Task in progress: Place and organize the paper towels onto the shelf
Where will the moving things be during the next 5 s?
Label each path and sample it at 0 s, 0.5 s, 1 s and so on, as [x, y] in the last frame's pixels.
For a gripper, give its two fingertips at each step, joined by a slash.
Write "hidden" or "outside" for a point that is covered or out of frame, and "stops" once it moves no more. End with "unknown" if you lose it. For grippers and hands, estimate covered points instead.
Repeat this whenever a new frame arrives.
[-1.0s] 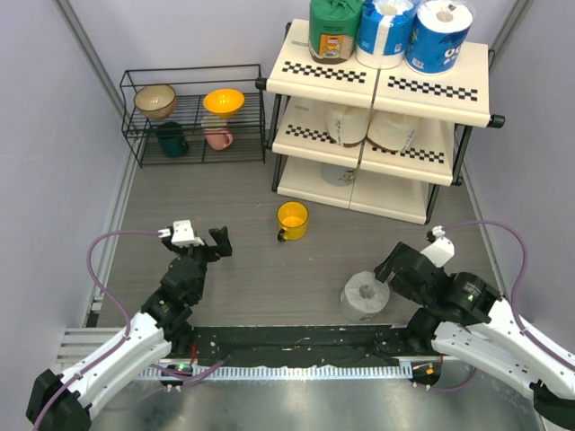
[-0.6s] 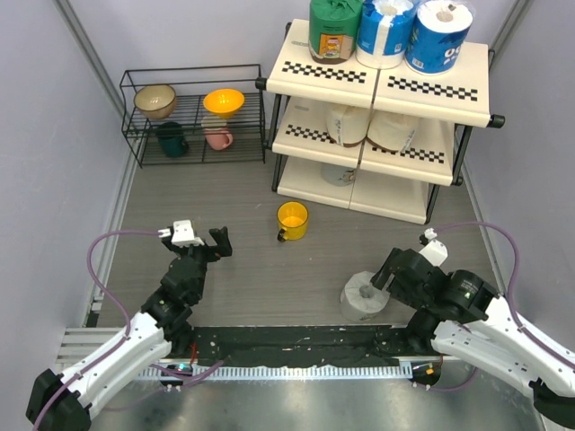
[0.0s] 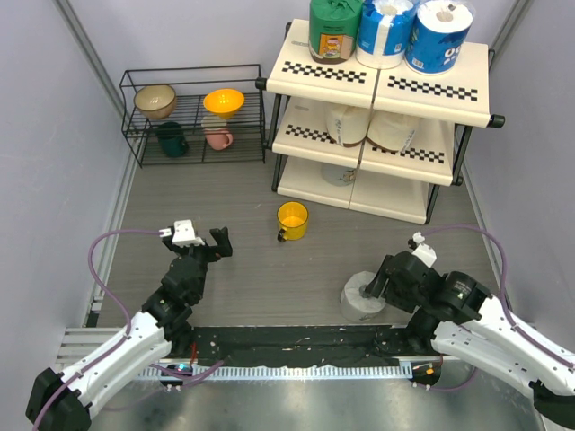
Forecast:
grey wrapped paper roll: [364, 297] [366, 267] [368, 237] [371, 208] [371, 198] [371, 190] [369, 187] [371, 184] [376, 182] [381, 180] [385, 179]
robot's right gripper: [367, 290]/[387, 299] [375, 288]/[384, 291] [373, 243]/[382, 247] [381, 209]/[390, 214] [377, 194]/[386, 198] [380, 192]/[388, 197] [378, 191]/[387, 196] [373, 181]/[391, 191] [377, 174]/[396, 183] [383, 198]/[399, 211] [396, 207]/[409, 226]

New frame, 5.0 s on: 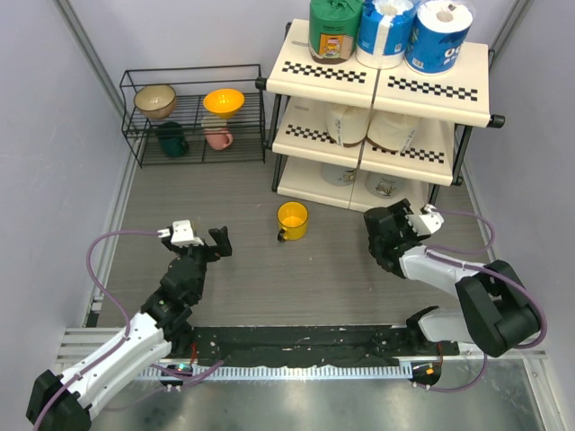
grey wrapped paper roll: [385, 179] [385, 179] [385, 179] [385, 179] [384, 178] [381, 177] [374, 175] stops
robot's right gripper: [396, 207]/[409, 226] [403, 196]/[413, 215] [405, 190]/[413, 209] [404, 186]/[412, 203] [412, 181]/[418, 199] [407, 168]/[413, 185] [398, 170]/[405, 186] [396, 171]/[404, 188] [402, 179]/[410, 195] [396, 193]/[407, 211] [381, 224]/[401, 237]

